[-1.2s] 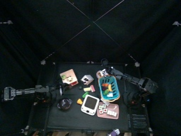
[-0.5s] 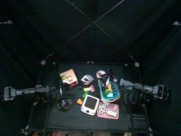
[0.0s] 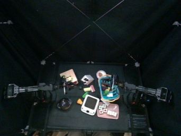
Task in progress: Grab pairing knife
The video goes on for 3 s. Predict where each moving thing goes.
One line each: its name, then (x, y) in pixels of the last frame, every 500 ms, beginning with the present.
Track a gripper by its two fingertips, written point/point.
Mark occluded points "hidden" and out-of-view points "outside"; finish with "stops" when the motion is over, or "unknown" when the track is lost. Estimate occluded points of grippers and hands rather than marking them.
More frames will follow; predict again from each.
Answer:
robot's left gripper: (76, 84)/(76, 88) (79, 80)/(81, 86) (82, 84)/(84, 89) (82, 82)/(84, 87) (83, 82)/(86, 86) (84, 82)/(87, 86) (85, 82)/(87, 85)

